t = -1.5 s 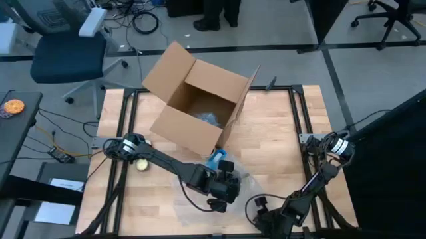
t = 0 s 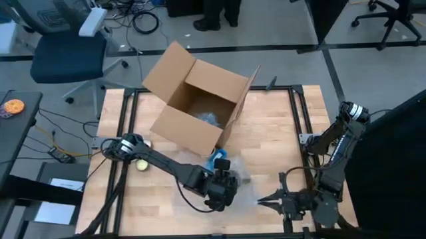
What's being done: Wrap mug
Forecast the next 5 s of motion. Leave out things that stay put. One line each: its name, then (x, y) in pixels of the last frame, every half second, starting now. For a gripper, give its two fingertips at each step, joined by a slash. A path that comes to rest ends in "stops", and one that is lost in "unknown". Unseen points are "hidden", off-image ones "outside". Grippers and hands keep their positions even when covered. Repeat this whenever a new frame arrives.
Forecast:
left gripper: (231, 184)/(231, 179) (229, 185)/(228, 181) (227, 187)/(226, 182) (225, 188)/(225, 183) (224, 191)/(221, 187) (221, 197)/(215, 192) (219, 200)/(211, 193) (227, 187)/(219, 181) (226, 184)/(222, 180) stops
right gripper: (256, 202)/(256, 200) (244, 185)/(244, 182) (232, 167)/(232, 164) (223, 158)/(224, 155) (220, 160)/(221, 157) (220, 162)/(220, 160) (220, 164)/(220, 162) (220, 169)/(221, 166) (220, 174)/(220, 168) (249, 180)/(249, 172) (234, 195)/(233, 187)

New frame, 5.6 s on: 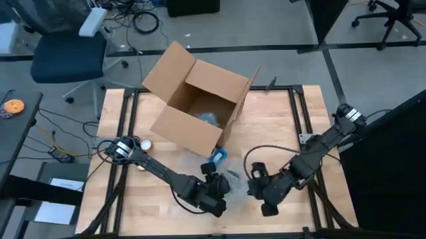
right gripper: (248, 194)/(248, 185) (233, 203)/(233, 195) (236, 205)/(235, 196) (243, 207)/(242, 200) (241, 208)/(241, 202) (233, 206)/(232, 199) (228, 207)/(227, 200) (232, 197)/(231, 191) (228, 191)/(226, 184) stops

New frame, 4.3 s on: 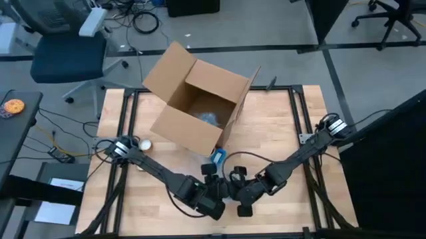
bubble wrap sheet: (211, 181) (211, 180) (212, 179) (212, 179) (213, 179) (214, 179) (215, 180) (216, 182) (219, 186) (220, 188) (212, 199)
left gripper: (224, 186)/(222, 182) (224, 187)/(222, 183) (224, 188)/(222, 184) (218, 190)/(216, 185) (208, 192)/(206, 186) (197, 195)/(196, 187) (210, 190)/(209, 186) (211, 185)/(211, 183) (199, 178)/(199, 175) (200, 168)/(200, 165) (201, 168)/(201, 165)
right gripper: (228, 192)/(226, 185) (228, 191)/(227, 184) (228, 190)/(227, 183) (228, 189)/(226, 182) (227, 188)/(225, 181) (226, 187)/(224, 181) (223, 187)/(222, 181) (220, 187)/(219, 182) (221, 185)/(219, 181) (220, 188)/(219, 184) (220, 192)/(218, 188)

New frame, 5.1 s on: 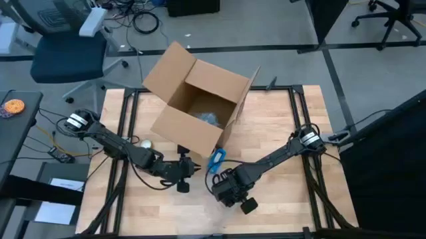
mug: (228, 187) (227, 187) (226, 186) (226, 187) (227, 188) (228, 190) (229, 191) (230, 193) (225, 195) (219, 198) (213, 201)
bubble wrap sheet: (210, 202) (209, 202) (209, 202) (209, 202) (210, 202) (210, 202) (212, 202) (213, 202) (209, 201) (204, 199) (199, 197)
left gripper: (201, 169)/(201, 166) (199, 182)/(199, 177) (197, 196)/(198, 188) (196, 198)/(197, 190) (195, 193)/(196, 186) (195, 187)/(195, 182) (195, 187)/(195, 181) (211, 189)/(211, 185) (212, 187)/(212, 183) (210, 184)/(210, 180) (208, 181)/(208, 177)
right gripper: (220, 193)/(218, 189) (218, 191)/(216, 188) (216, 190)/(214, 186) (216, 190)/(214, 187) (216, 192)/(214, 188) (217, 193)/(215, 190) (218, 195)/(216, 191) (219, 197)/(217, 194) (215, 199)/(213, 196) (211, 201)/(209, 197) (207, 202)/(204, 198)

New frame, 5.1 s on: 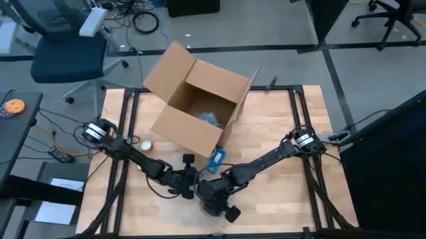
bubble wrap sheet: (198, 197) (194, 194) (190, 192) (190, 190) (190, 189) (192, 193) (196, 199) (204, 195) (204, 195) stops
left gripper: (208, 181)/(208, 177) (191, 178)/(190, 174) (174, 175)/(171, 171) (177, 164)/(175, 161) (181, 161)/(181, 157) (193, 169)/(193, 167) (207, 181)/(207, 179) (205, 182)/(205, 180) (205, 182)/(205, 180) (204, 180)/(204, 177) (193, 196)/(196, 190)
right gripper: (206, 202)/(203, 199) (204, 202)/(200, 198) (201, 201)/(196, 197) (212, 201)/(206, 195) (235, 196)/(231, 189) (234, 188)/(231, 182) (227, 178)/(225, 174) (222, 175)/(222, 162) (215, 184)/(216, 167) (209, 188)/(210, 185) (209, 187)/(210, 184)

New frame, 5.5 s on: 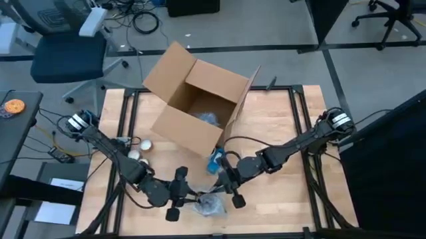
bubble wrap sheet: (206, 200) (206, 201) (206, 201) (206, 202) (206, 202) (204, 202) (200, 201) (197, 200) (194, 199) (197, 199) (200, 199)
left gripper: (198, 201)/(199, 195) (201, 197)/(201, 190) (202, 195)/(202, 189) (200, 199)/(201, 192) (199, 200)/(200, 194) (195, 200)/(196, 194) (184, 204)/(184, 198) (172, 205)/(171, 201) (160, 206)/(158, 204) (176, 213)/(174, 211) (188, 213)/(186, 211)
right gripper: (207, 193)/(208, 190) (207, 204)/(204, 201) (207, 209)/(203, 205) (208, 204)/(204, 198) (210, 201)/(205, 194) (209, 201)/(203, 195) (204, 201)/(201, 196) stops

